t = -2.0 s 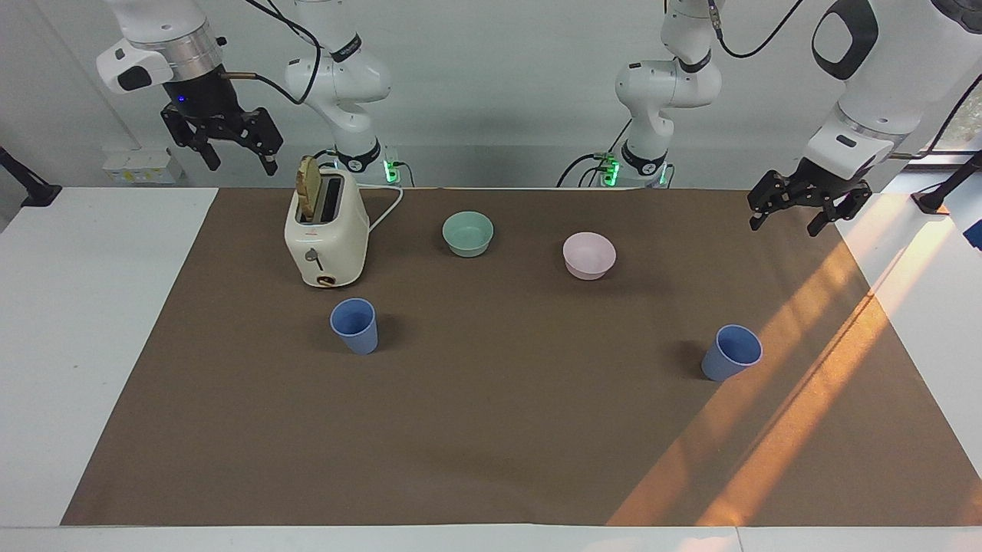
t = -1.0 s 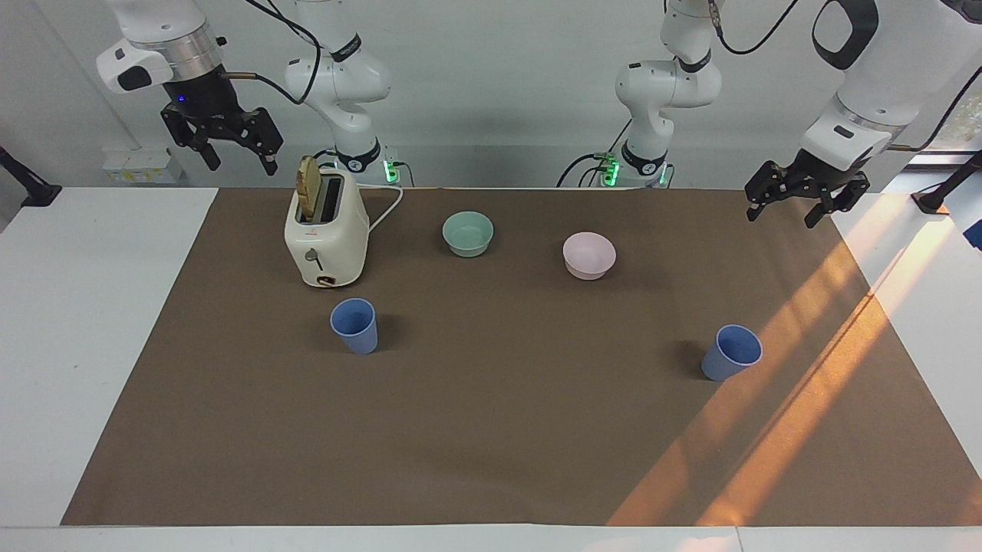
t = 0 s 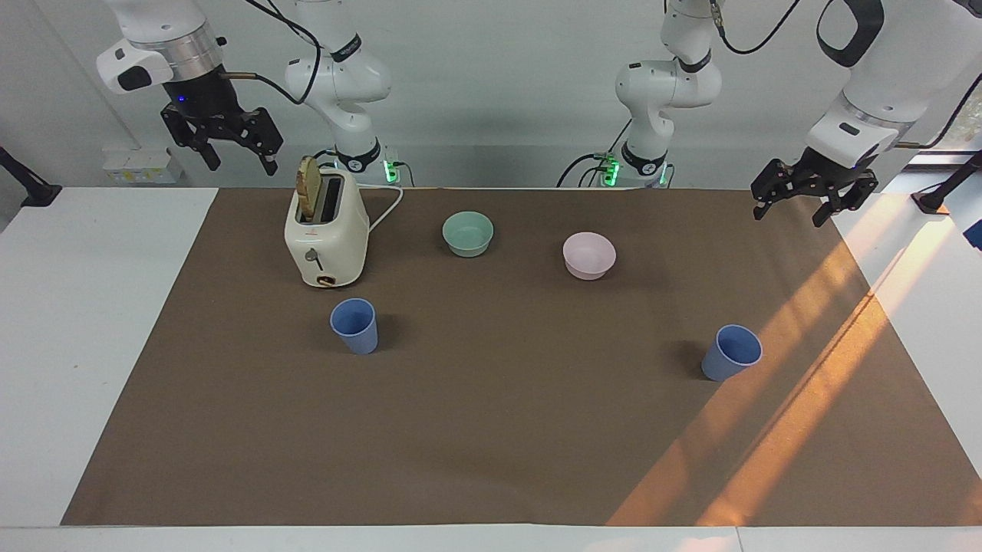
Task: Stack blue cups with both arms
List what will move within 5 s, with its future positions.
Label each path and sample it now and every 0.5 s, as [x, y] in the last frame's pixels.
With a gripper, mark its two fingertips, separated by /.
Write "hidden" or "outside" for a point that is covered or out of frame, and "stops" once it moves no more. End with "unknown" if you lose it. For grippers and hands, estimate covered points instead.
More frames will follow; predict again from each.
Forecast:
blue cup: [732, 353] [732, 353] [732, 353] [732, 353] [732, 353] [732, 353] [732, 353] [732, 353] [732, 353] [712, 347] [572, 312]
robot's left gripper: [760, 216]/[816, 222] [760, 216]/[816, 222] [758, 216]/[814, 222] [761, 216]/[816, 222] [765, 232]/[822, 238] [781, 289]/[836, 293] [773, 328]/[826, 332] [748, 345]/[795, 349] [740, 353]/[748, 354] [696, 341]/[698, 341] [581, 314]/[582, 314]

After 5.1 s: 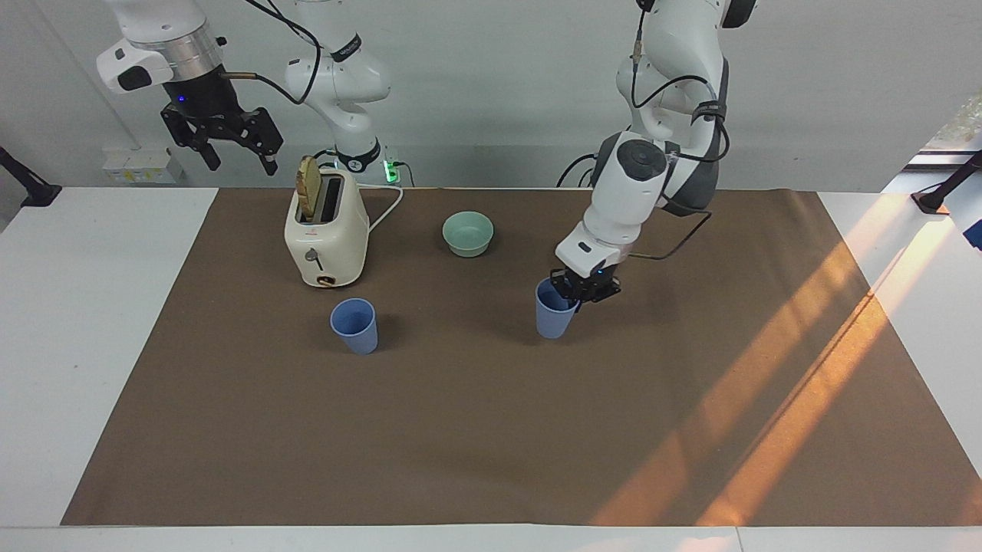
blue cup: [555, 308] [528, 305] [534, 322] stops
robot's left gripper: [571, 312]/[573, 312] [543, 310]/[547, 310] [535, 309]/[573, 312] [639, 281]/[686, 286] [737, 248]/[790, 254] [780, 227]/[837, 232] stops
robot's right gripper: [217, 166]/[271, 171] [217, 166]/[271, 171] [217, 166]/[271, 171] [215, 162]/[268, 167] [234, 191]/[284, 197] [259, 252]/[306, 257] [287, 293]/[334, 296] [293, 300]/[338, 302] [297, 313]/[342, 315] [308, 316]/[348, 318] [329, 319]/[334, 319]

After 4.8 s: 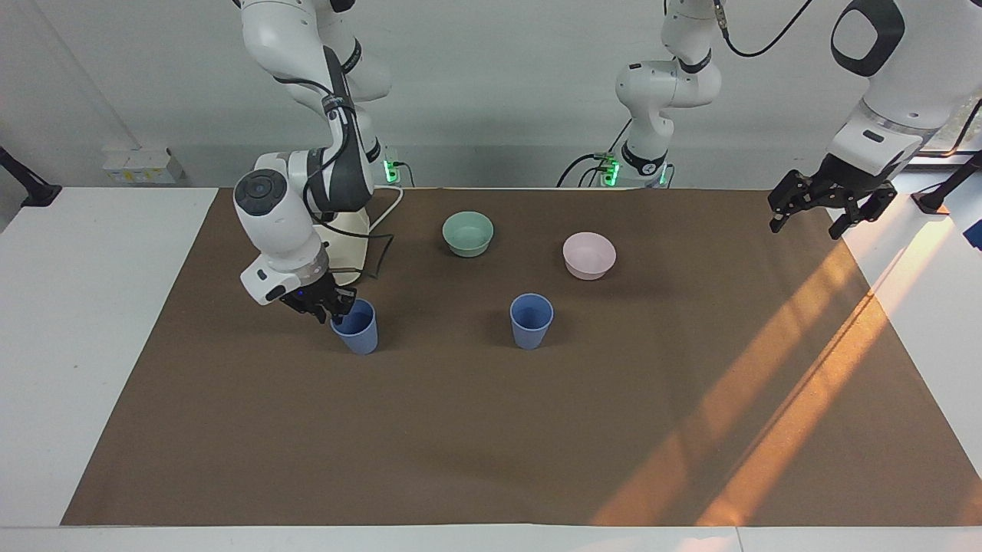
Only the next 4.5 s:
blue cup: [354, 325] [357, 324] [391, 290] [473, 267] [522, 269] [531, 288] [531, 294] [531, 305] [531, 314] [531, 314]
robot's right gripper: [322, 319]/[339, 319] [342, 312]/[344, 312] [366, 283]/[369, 283] [459, 248]/[461, 248] [500, 253]/[503, 253] [507, 283]/[510, 283] [507, 285]/[510, 285] [487, 283]/[520, 287] [370, 254]/[418, 265] [238, 199]/[295, 202]

